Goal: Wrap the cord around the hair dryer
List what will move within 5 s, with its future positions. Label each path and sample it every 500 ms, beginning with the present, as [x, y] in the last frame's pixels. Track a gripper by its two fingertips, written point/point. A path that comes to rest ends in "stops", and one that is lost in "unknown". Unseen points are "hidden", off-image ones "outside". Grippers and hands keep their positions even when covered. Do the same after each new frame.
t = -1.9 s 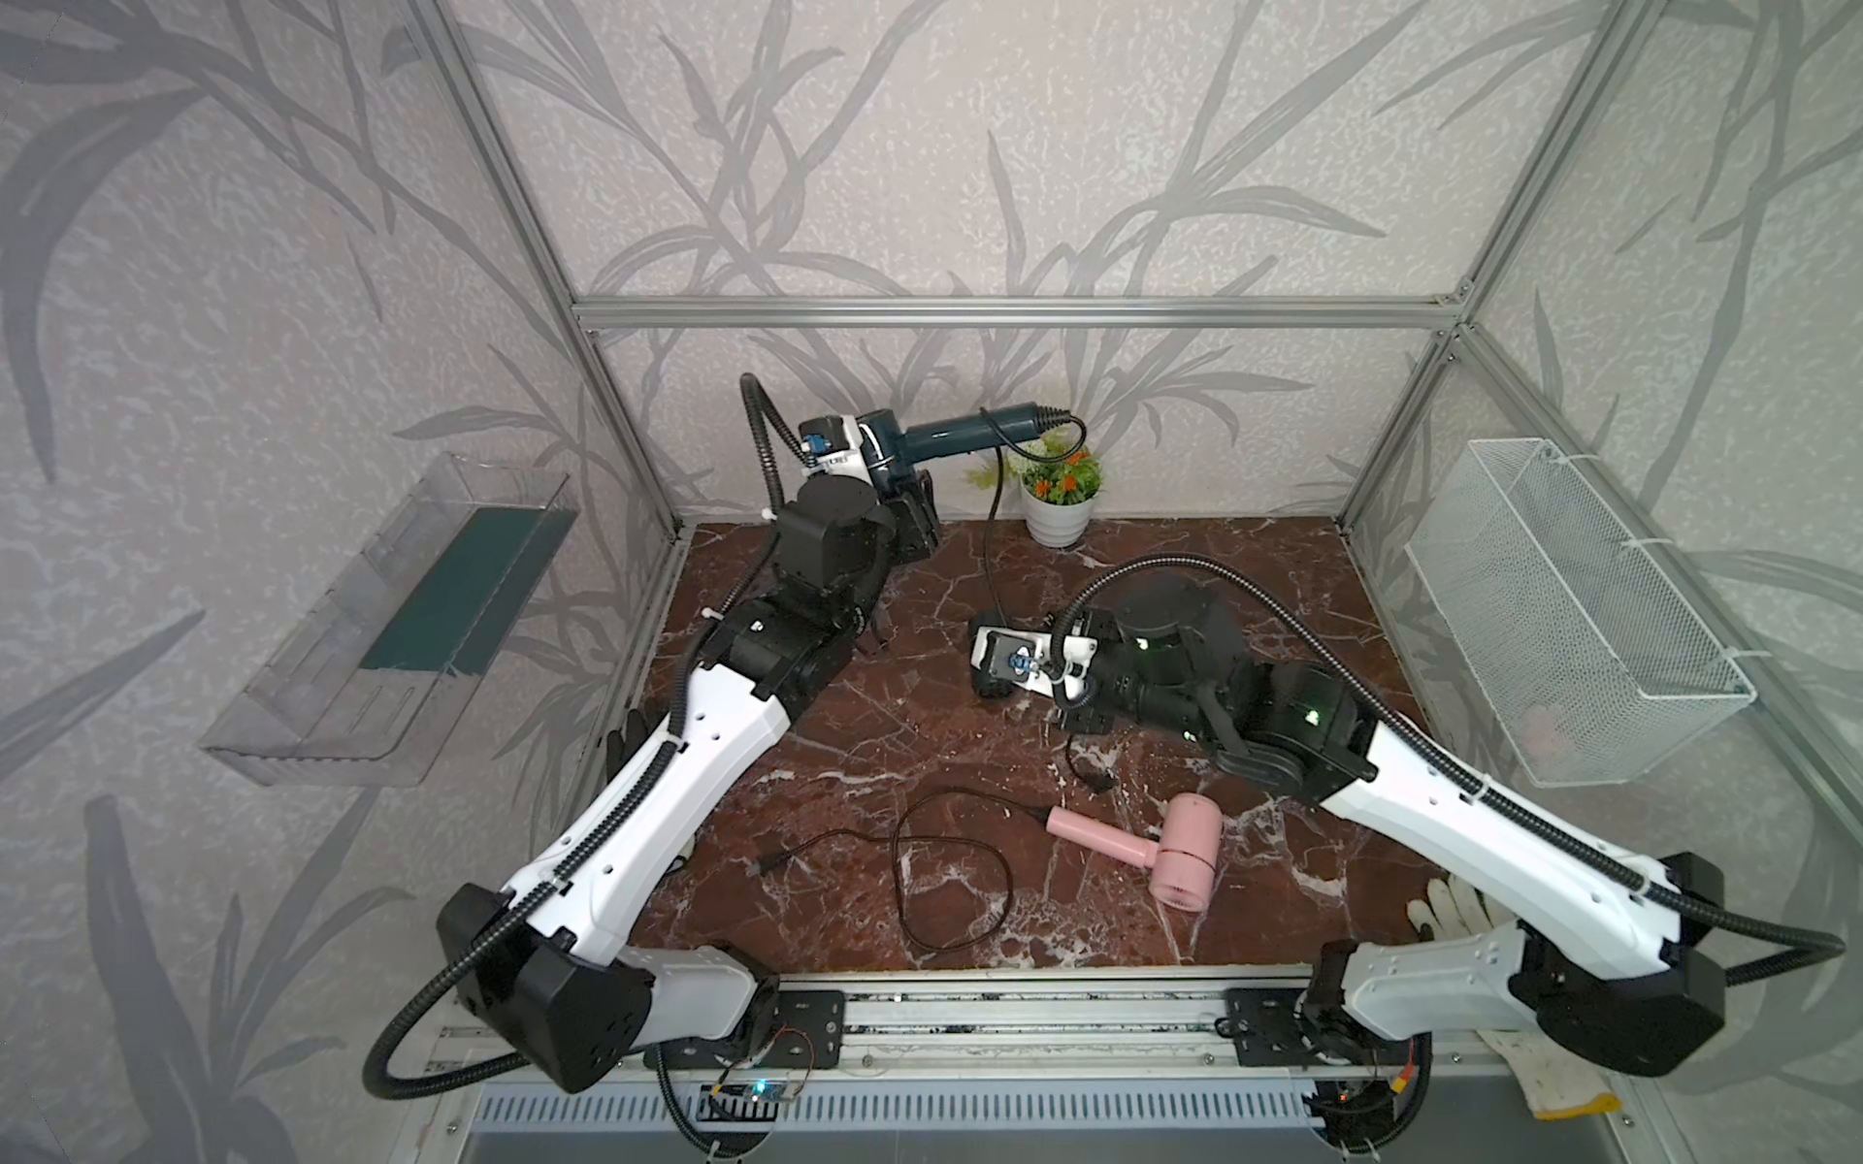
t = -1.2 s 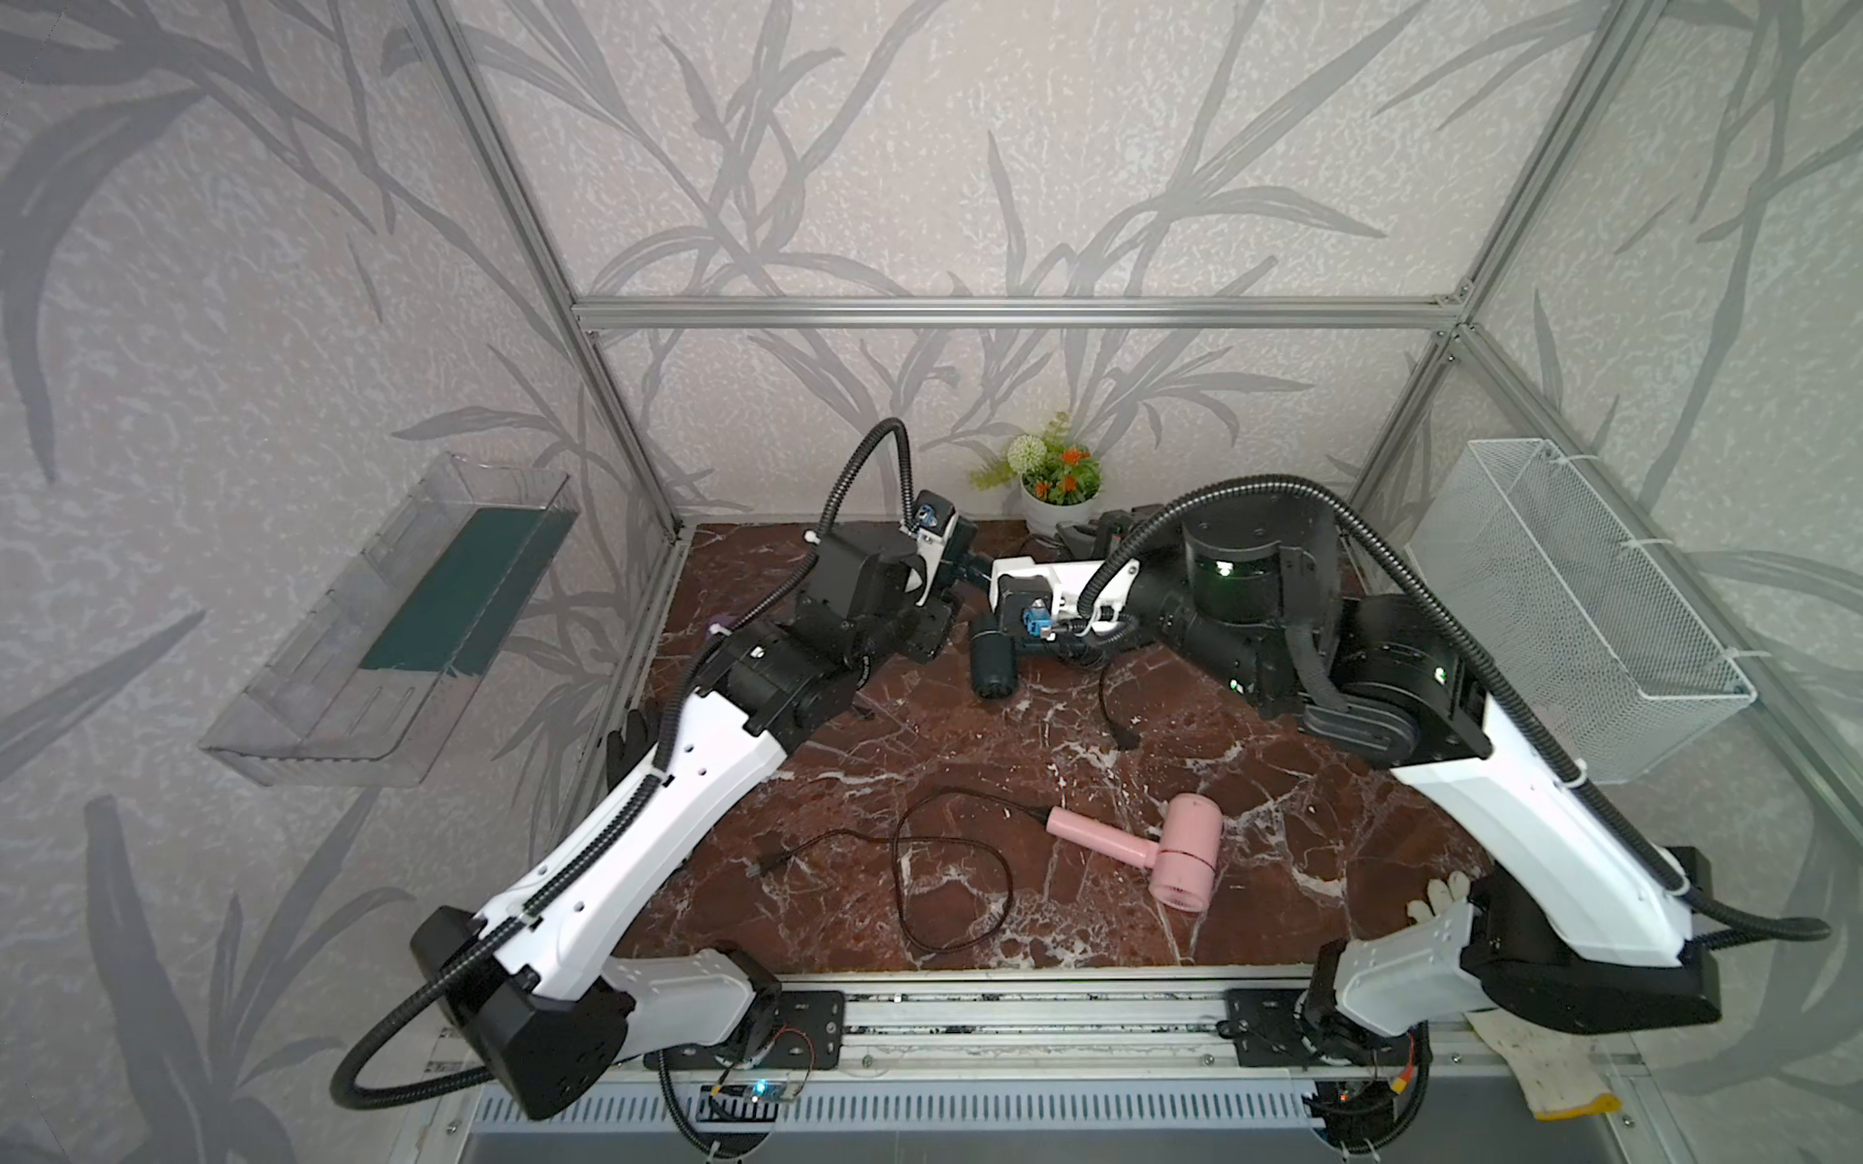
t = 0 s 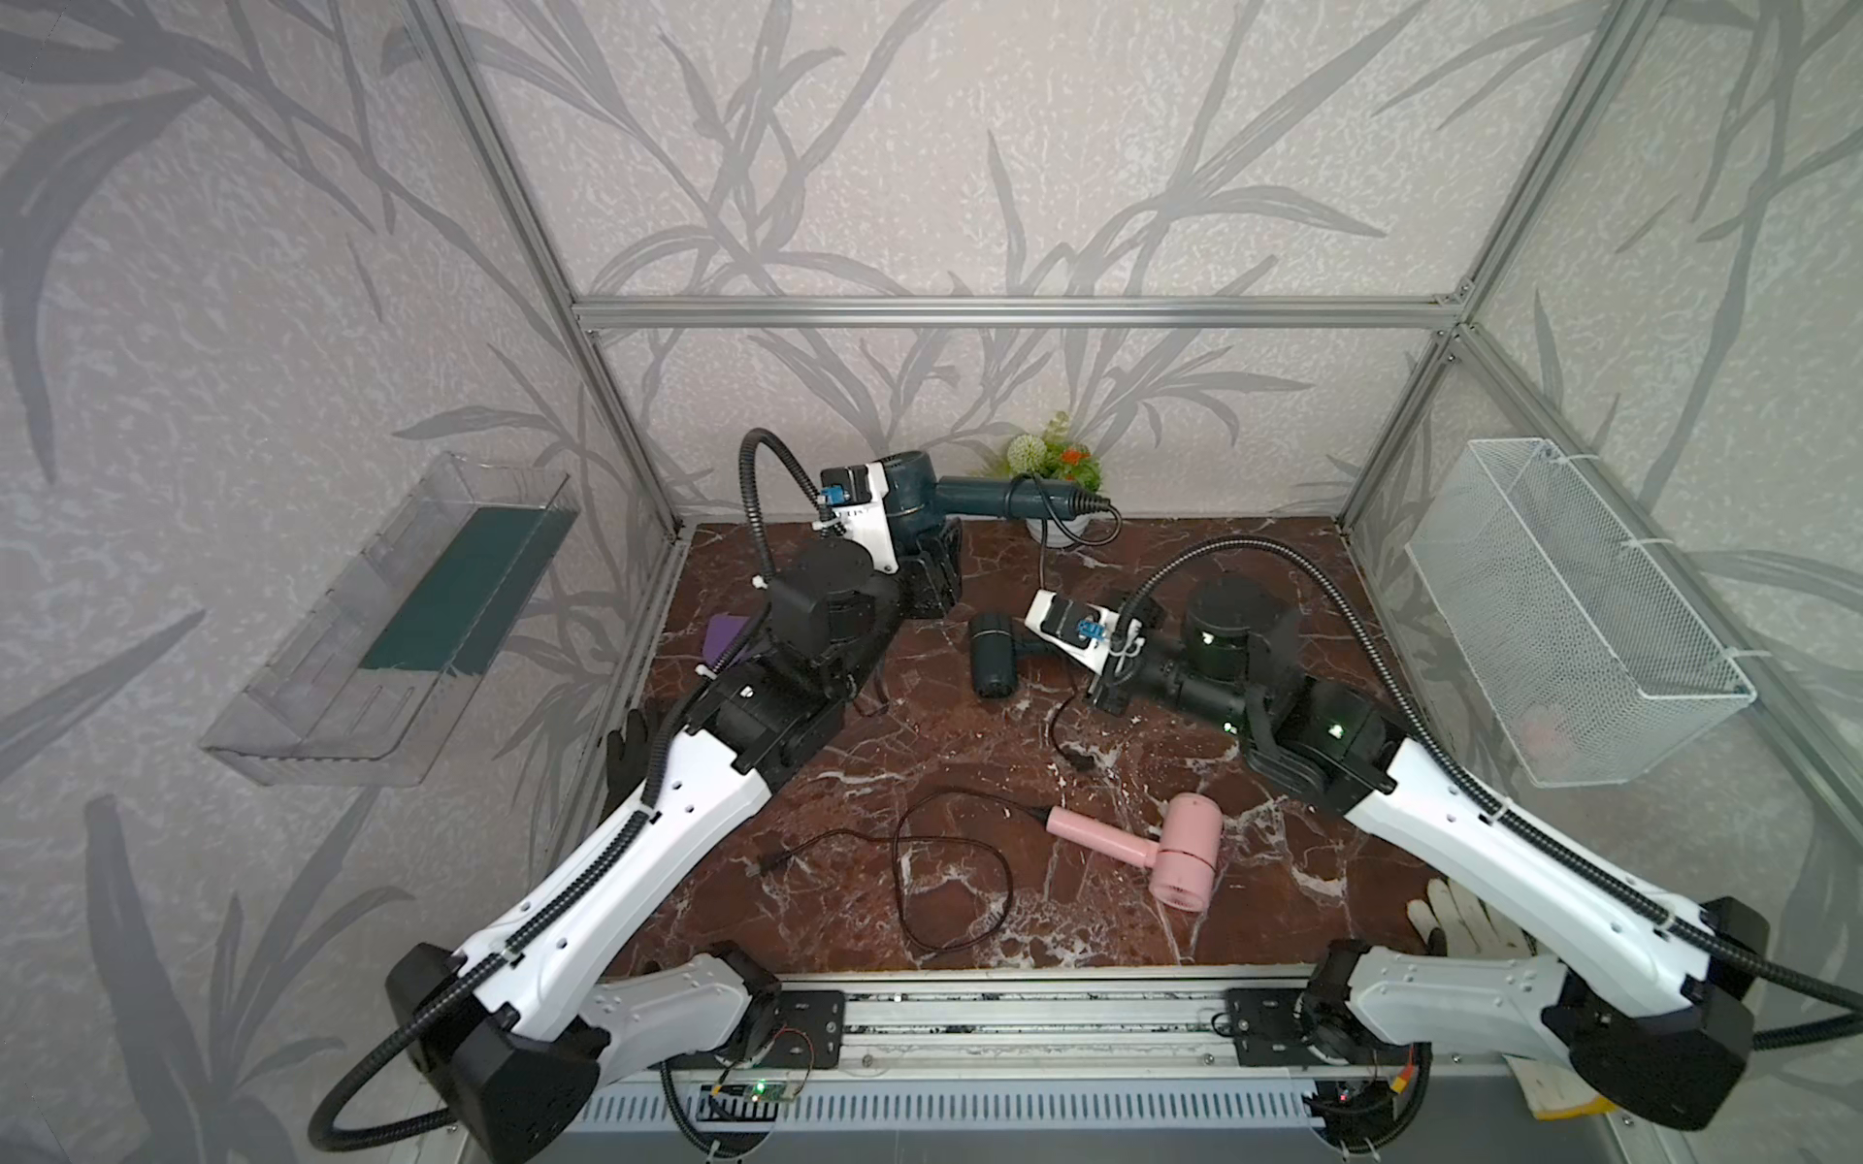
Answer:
dark teal hair dryer: [955, 509] [972, 495] [972, 565] [976, 586] [980, 595] [981, 577] [970, 543] [959, 513] [965, 513] [983, 529] [988, 535]
black power cord: [1065, 588] [1042, 597] [1042, 605] [1082, 638] [1099, 658] [1110, 655] [1118, 625] [1097, 584] [1108, 573] stops
left gripper: [905, 565]/[958, 559] [914, 538]/[958, 541] [908, 594]/[946, 599] [901, 619]/[944, 627] [900, 630]/[948, 637] [904, 618]/[955, 621] [896, 597]/[951, 596] [888, 574]/[946, 572] [895, 575]/[953, 570] [913, 593]/[971, 585] [919, 594]/[976, 589]
right gripper: [1054, 661]/[1059, 652] [1013, 629]/[1019, 620] [1025, 649]/[1030, 640] [1076, 636]/[1080, 626] [1110, 625]/[1113, 613] [1122, 629]/[1125, 617] [1120, 656]/[1123, 645] [1101, 673]/[1105, 663] [1100, 650]/[1105, 639] [1108, 603]/[1111, 591] [1114, 590]/[1118, 579]

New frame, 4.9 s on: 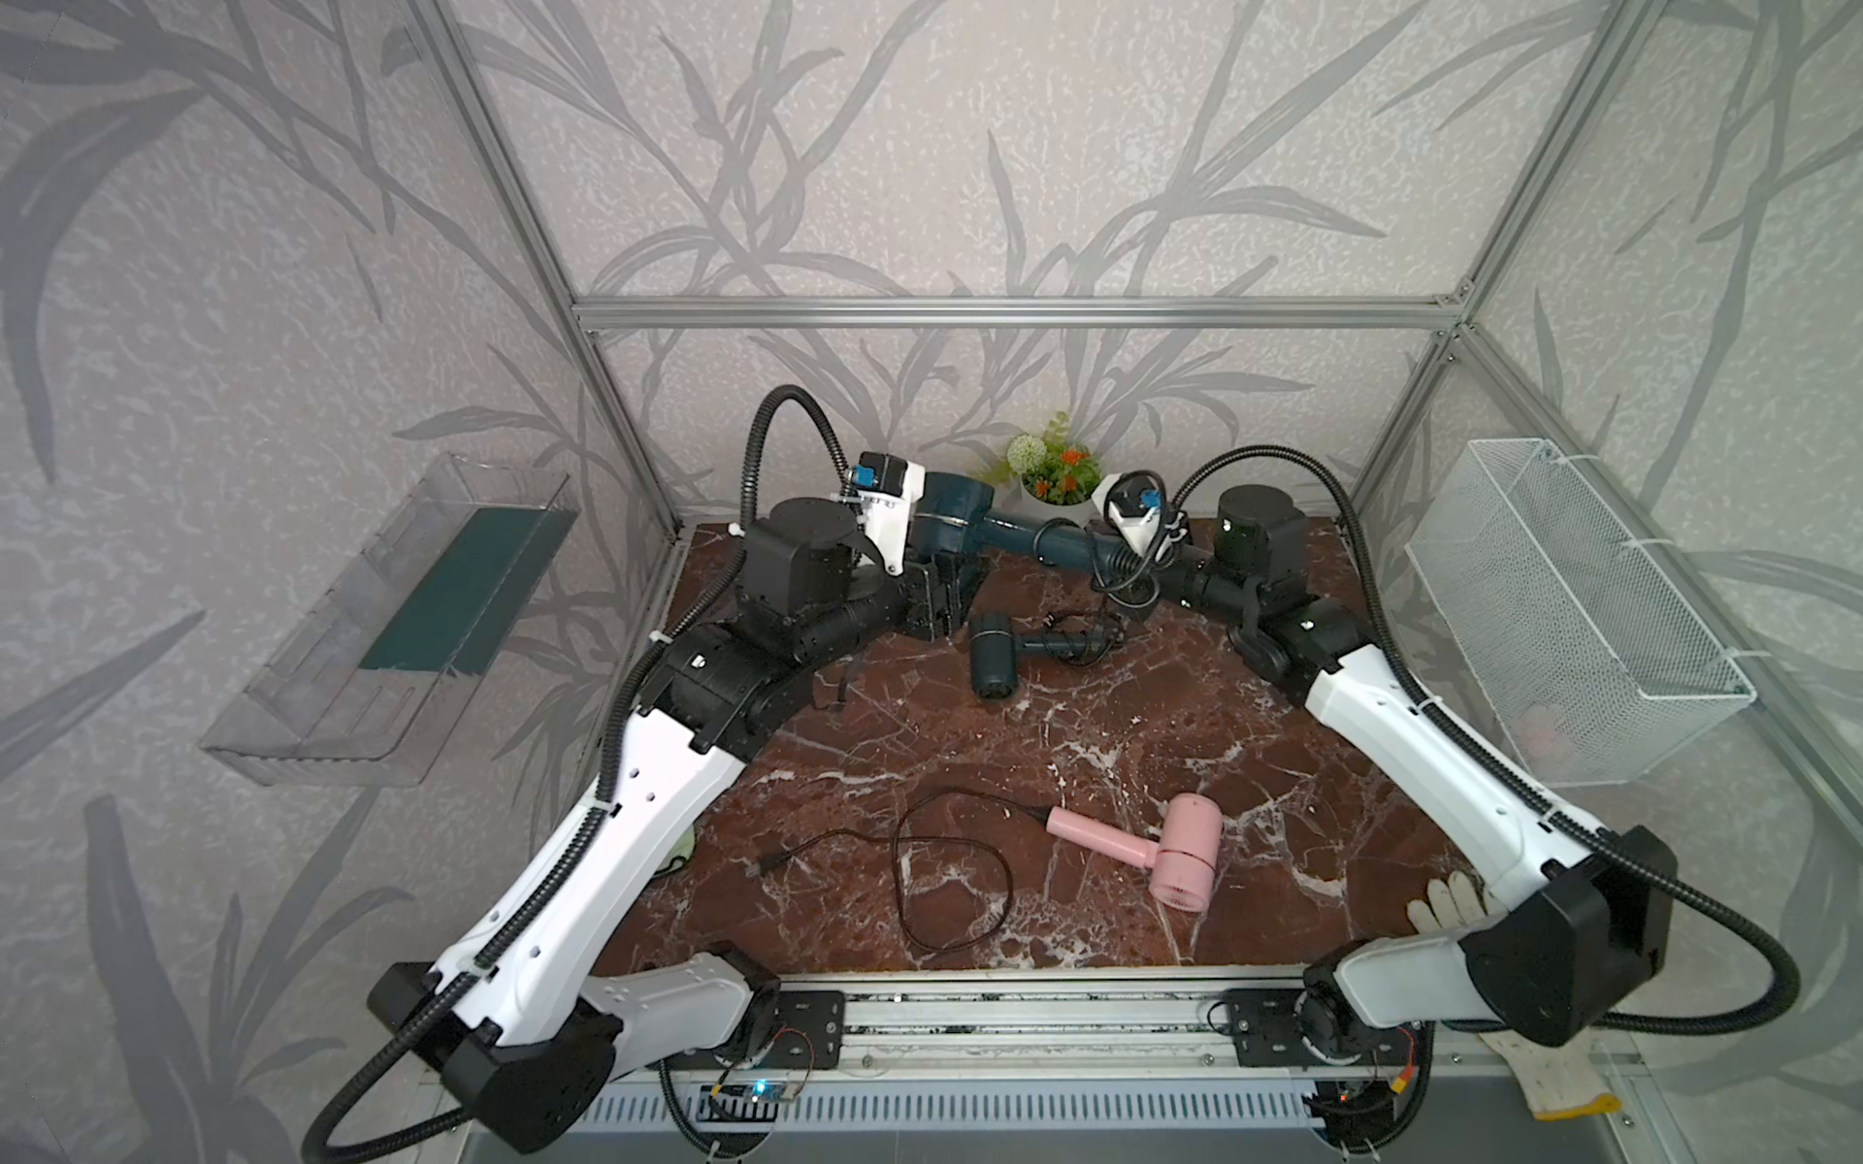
dark teal hair dryer: [990, 533] [984, 547] [978, 541] [961, 509] [961, 466] [974, 490] [987, 515] [978, 593] [967, 580] [959, 541] [959, 530]
black power cord: [1115, 573] [1100, 585] [1100, 585] [1089, 559] [1059, 518] [1055, 540] [1051, 562] [1065, 628] [1070, 616] [1059, 578] [1038, 563]
left gripper: [920, 594]/[978, 588] [914, 597]/[969, 594] [911, 594]/[967, 591] [897, 570]/[952, 562] [905, 535]/[964, 515] [911, 549]/[962, 538] [917, 562]/[961, 562] [894, 626]/[942, 633] [888, 624]/[940, 626] [888, 597]/[939, 594] [889, 582]/[933, 581]
right gripper: [1109, 591]/[1112, 579] [1135, 585]/[1141, 576] [1144, 585]/[1150, 576] [1173, 626]/[1179, 617] [1059, 701]/[1065, 693] [1036, 663]/[1042, 655] [1013, 626]/[1019, 617] [1080, 580]/[1083, 569] [1086, 607]/[1091, 597] [1051, 640]/[1057, 631] [1012, 626]/[1018, 617]

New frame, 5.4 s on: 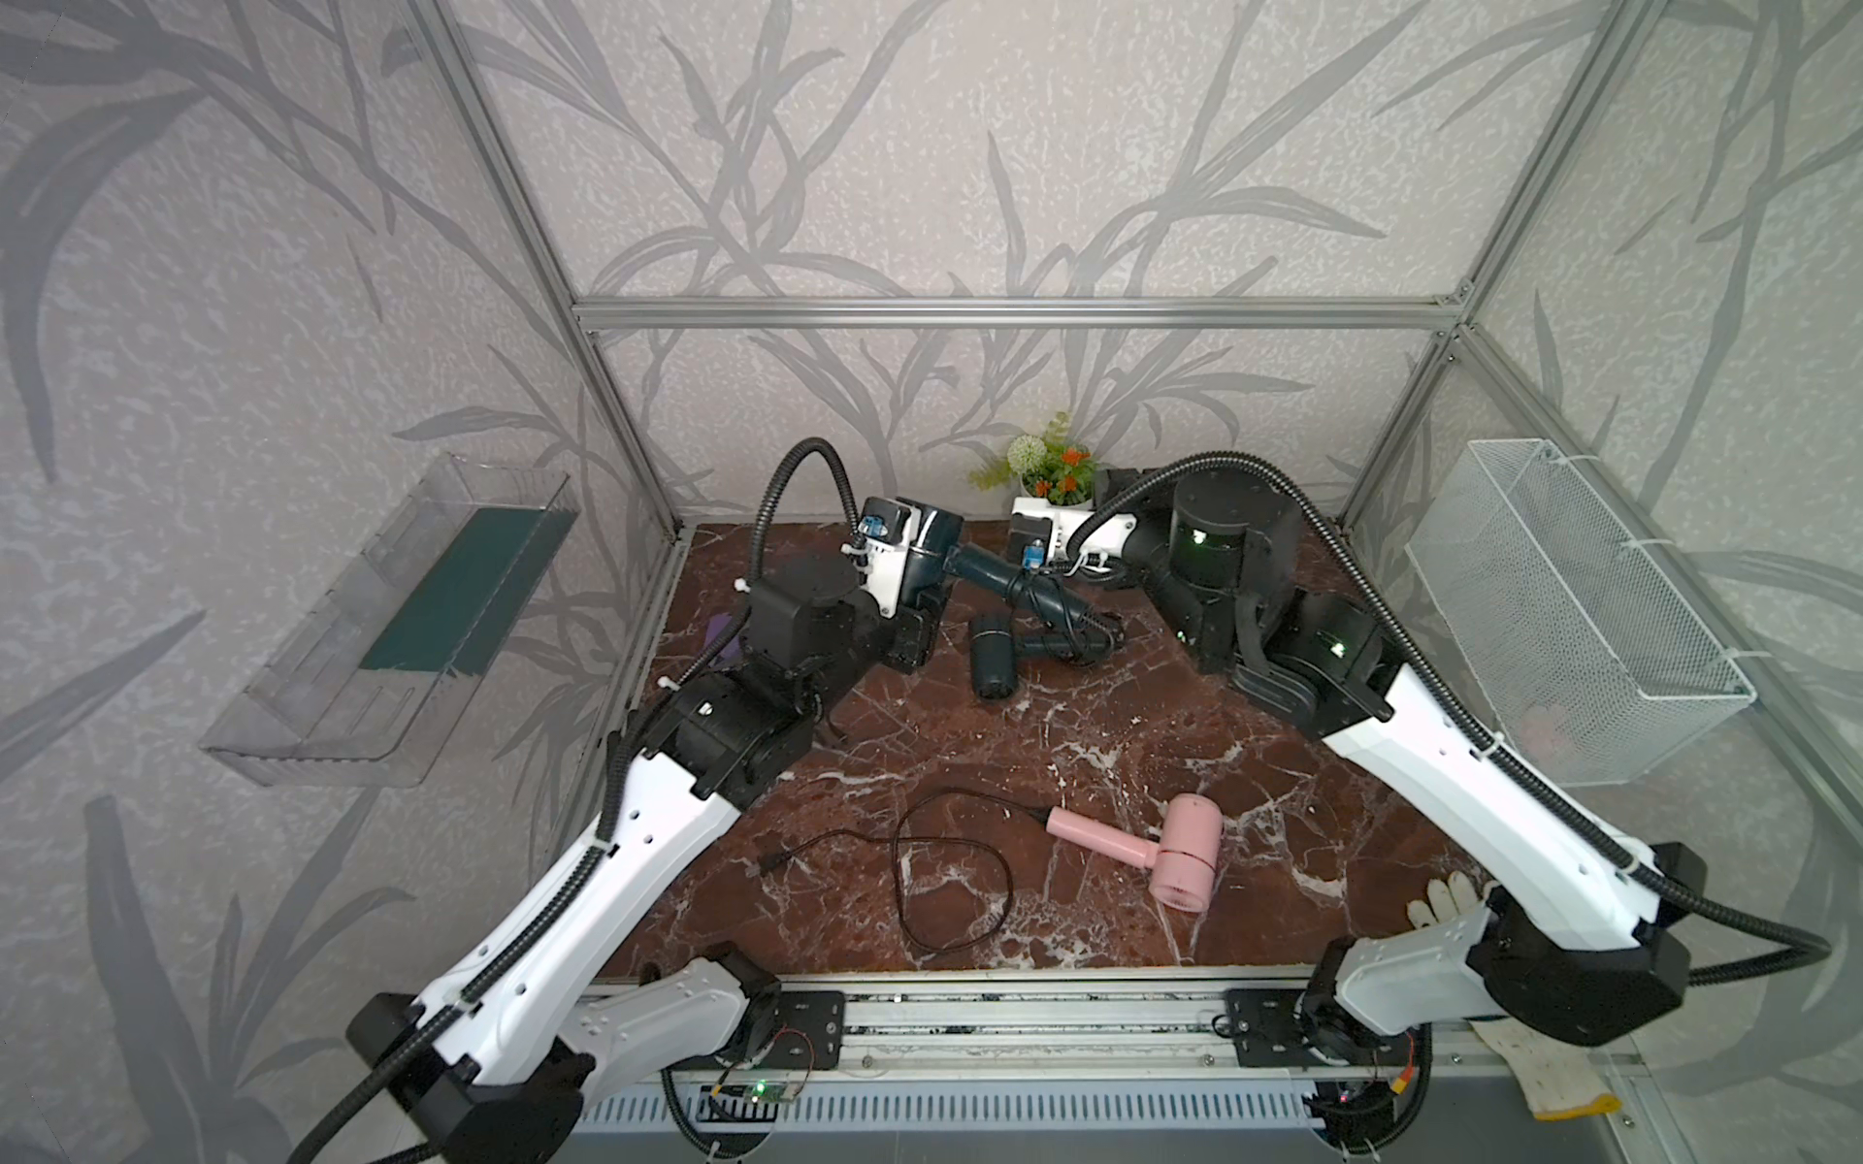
dark teal hair dryer: [978, 576] [979, 588] [994, 580] [996, 562] [998, 550] [998, 538] [997, 537] [996, 536] [999, 572] [1000, 597] [998, 589]
black power cord: [1057, 605] [1076, 625] [1090, 620] [1092, 601] [1092, 582] [1092, 573] [1083, 566] [1075, 559] [1076, 603] [1083, 634] [1082, 622]
left gripper: [894, 617]/[940, 623] [892, 640]/[949, 642] [909, 636]/[969, 632] [913, 621]/[974, 614] [917, 608]/[978, 599] [920, 599]/[981, 588] [925, 593]/[979, 587] [930, 587]/[976, 585] [923, 618]/[966, 622] [917, 645]/[964, 648] [920, 642]/[968, 641]
right gripper: [1068, 567]/[1074, 559] [1102, 597]/[1105, 585] [1090, 639]/[1093, 627] [1072, 659]/[1076, 647] [1097, 669]/[1103, 658] [1086, 672]/[1092, 661] [1064, 648]/[1070, 638] [1042, 624]/[1048, 614] [1063, 602]/[1069, 593] [1097, 630]/[1101, 620] [1089, 650]/[1094, 636]

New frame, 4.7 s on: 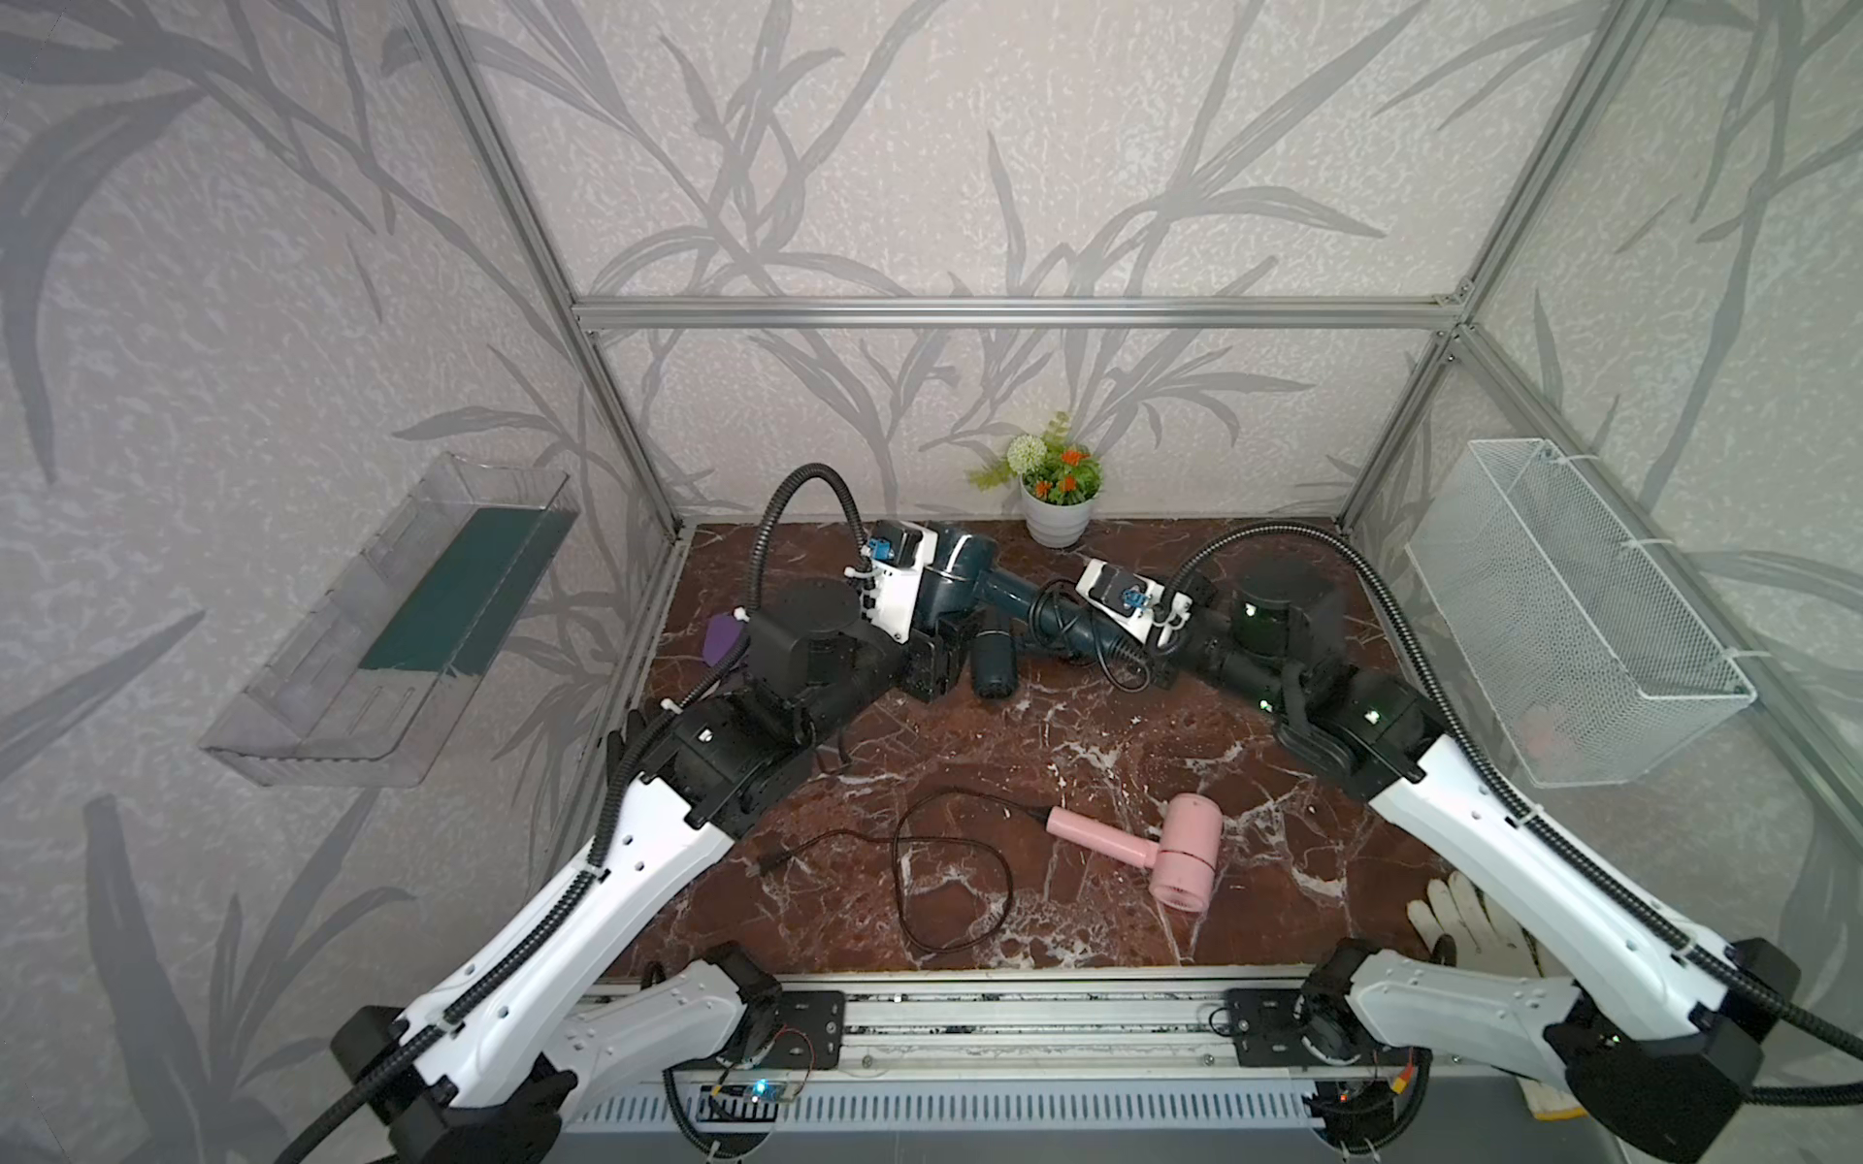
dark teal hair dryer: [998, 597] [997, 584] [996, 572] [993, 569] [980, 591] [974, 602] [963, 596] [954, 587] [950, 587] [956, 591] [955, 627]
black power cord: [1086, 634] [1080, 613] [1075, 592] [1067, 582] [1045, 597] [1038, 607] [1023, 596] [1014, 584] [1011, 582] [1021, 589] [1026, 629]
left gripper: [917, 649]/[967, 649] [923, 637]/[970, 635] [928, 624]/[973, 622] [930, 620]/[973, 618] [924, 638]/[965, 635] [921, 648]/[961, 645] [912, 644]/[953, 641] [906, 637]/[947, 634] [902, 636]/[944, 633] [901, 644]/[947, 640] [895, 680]/[944, 676]
right gripper: [1106, 655]/[1109, 643] [1077, 647]/[1084, 631] [1048, 639]/[1060, 618] [1025, 637]/[1040, 613] [1014, 647]/[1032, 624] [1015, 659]/[1032, 634] [1014, 671]/[1033, 645] [1017, 684]/[1037, 656] [1022, 693]/[1046, 669] [1049, 692]/[1077, 677] [1071, 693]/[1100, 682]

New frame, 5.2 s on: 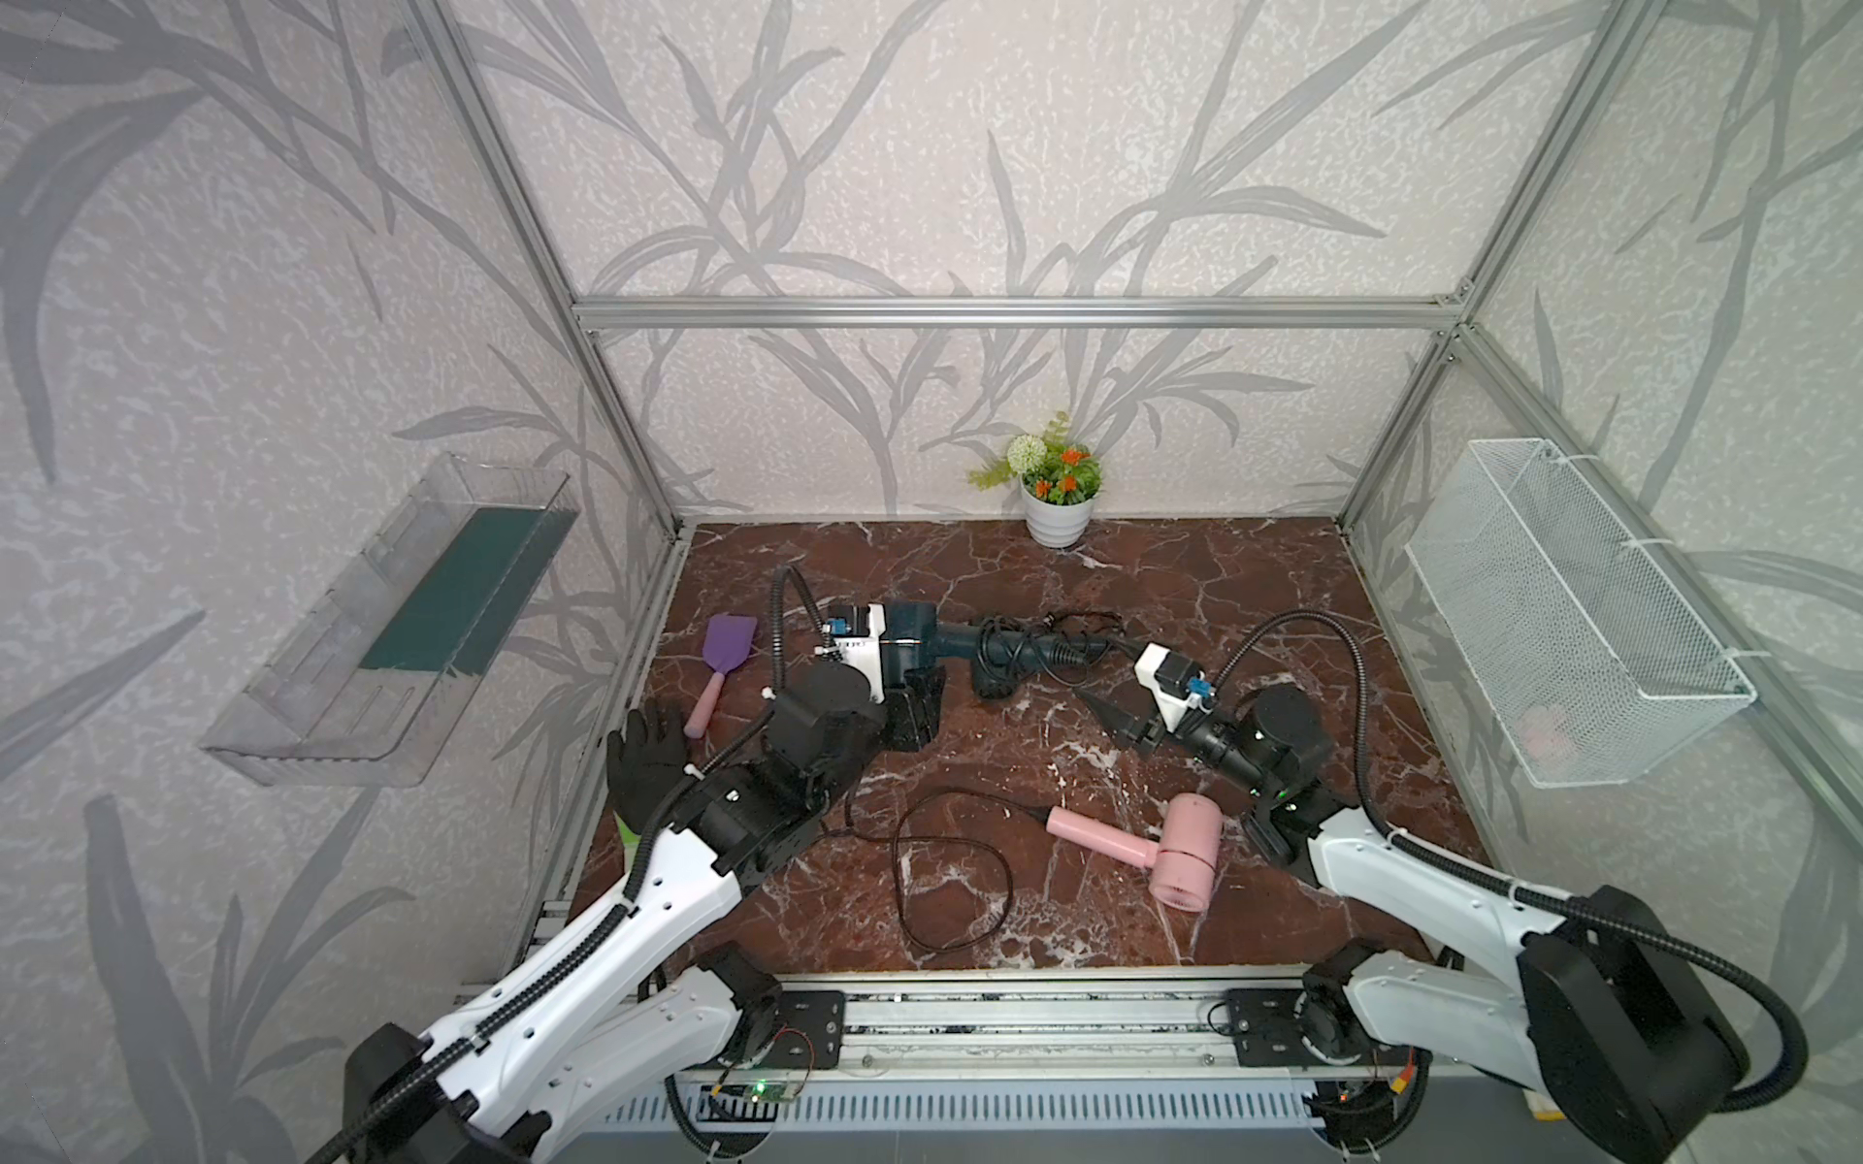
dark teal hair dryer: [952, 649] [967, 672] [967, 672] [965, 670] [961, 666] [966, 674] [985, 706] [1020, 714] stops
black power cord: [1025, 652] [1039, 681] [1039, 683] [1037, 681] [1033, 674] [1033, 676] [1052, 705] [1083, 707] [1096, 714] stops
left gripper: [891, 701]/[940, 698] [899, 725]/[952, 719] [899, 725]/[952, 719] [898, 723]/[950, 717] [897, 719]/[948, 713] [911, 722]/[959, 717] [933, 738]/[976, 735] [976, 744]/[1021, 743] stops
right gripper: [1074, 695]/[1103, 684] [1059, 701]/[1077, 681] [1050, 701]/[1067, 681] [1041, 700]/[1060, 680] [1031, 698]/[1053, 679] [1025, 707]/[1051, 692] [1047, 743]/[1072, 727] [1080, 754]/[1100, 733] [1099, 757]/[1113, 732] [1098, 754]/[1110, 727] [1090, 749]/[1101, 721]

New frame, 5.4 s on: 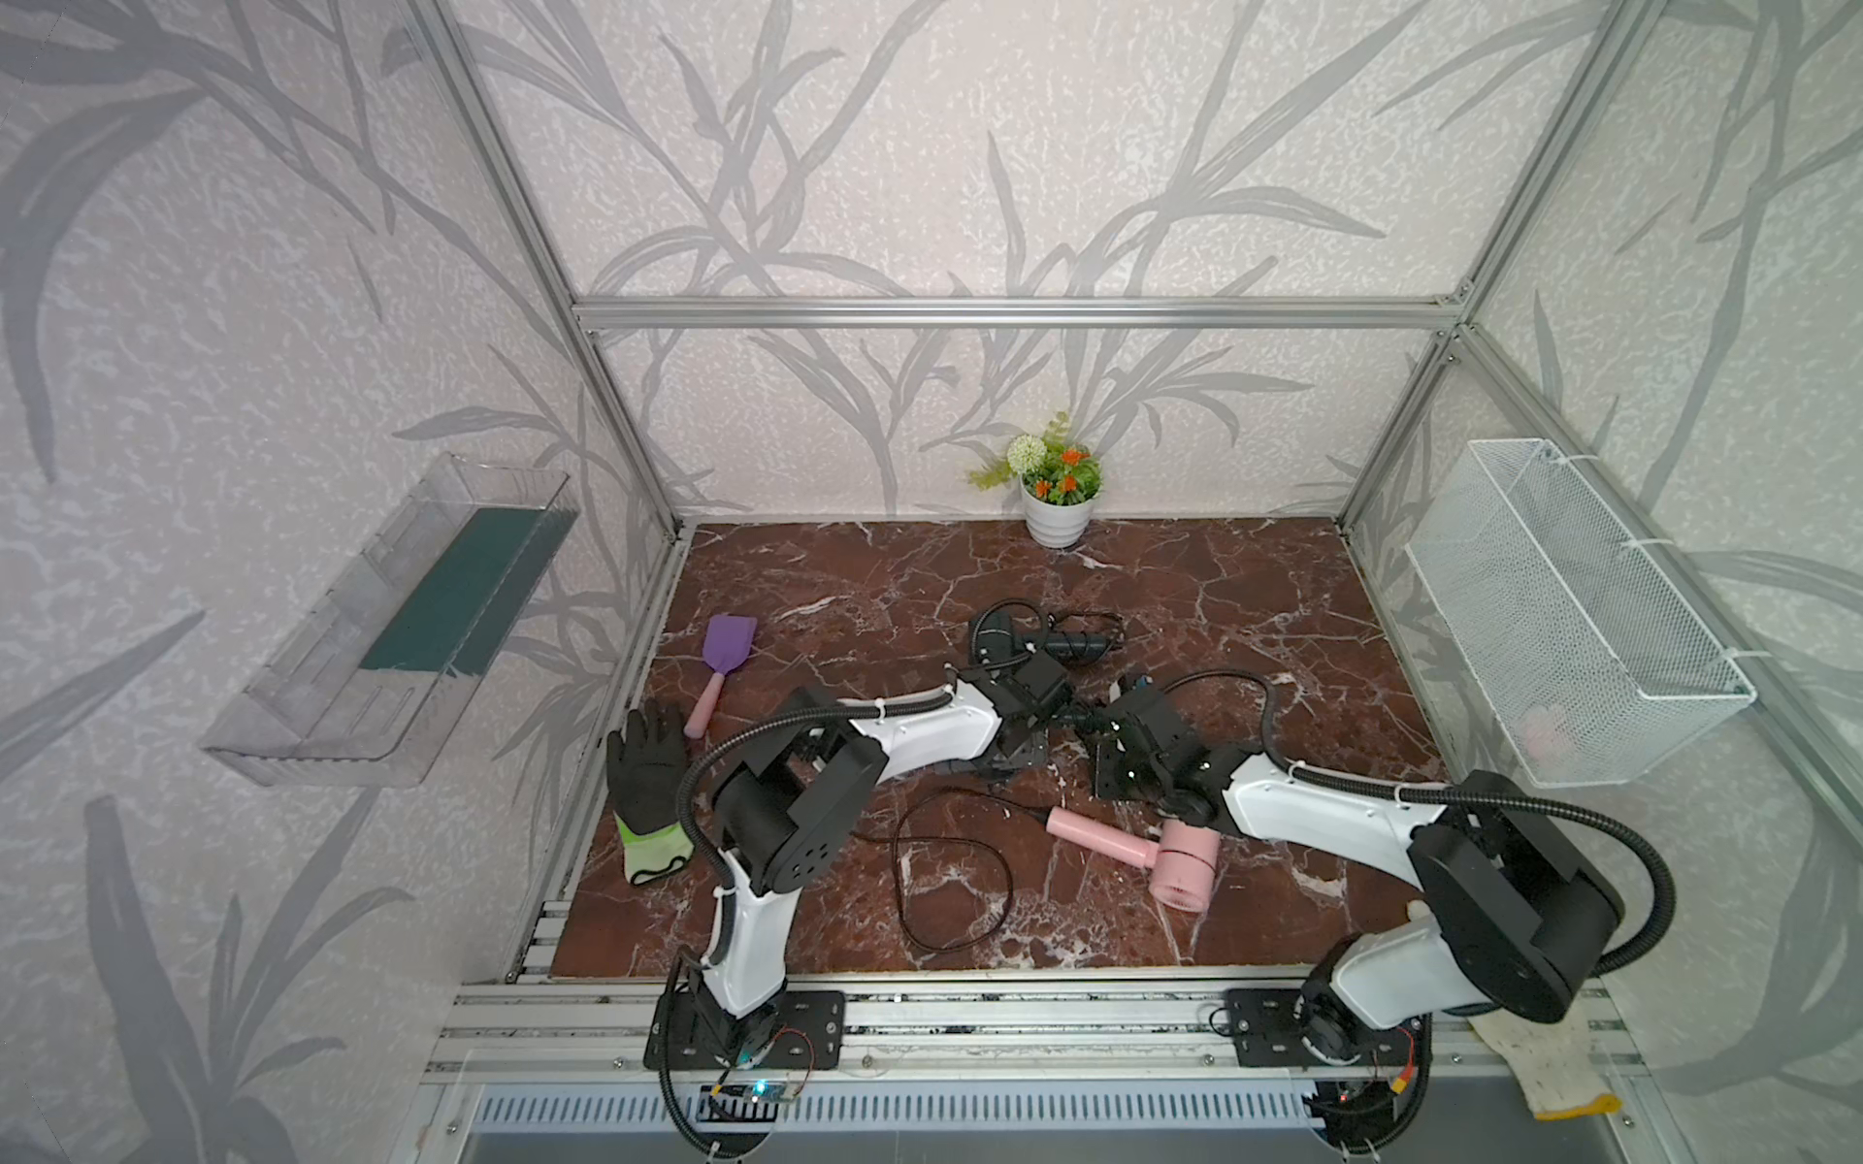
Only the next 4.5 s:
pink hair dryer: [1156, 850] [1156, 850] [1156, 850] [1156, 850] [1156, 850] [1156, 848] [1158, 844] [1158, 812] [1157, 739] [1156, 675]
left gripper: [975, 742]/[1022, 745] [969, 742]/[1019, 745] [969, 730]/[1028, 730] [941, 715]/[986, 709] [922, 693]/[954, 711] [908, 668]/[929, 725] [901, 670]/[921, 727] [895, 670]/[915, 726] stops
right gripper: [1083, 745]/[1095, 716] [1077, 745]/[1089, 716] [1095, 760]/[1103, 725] [1149, 821]/[1158, 777] [1115, 844]/[1128, 799] [1065, 842]/[1085, 806] [1071, 838]/[1091, 806] [1082, 818]/[1105, 795] [1103, 774]/[1131, 767] [1121, 736]/[1153, 742]

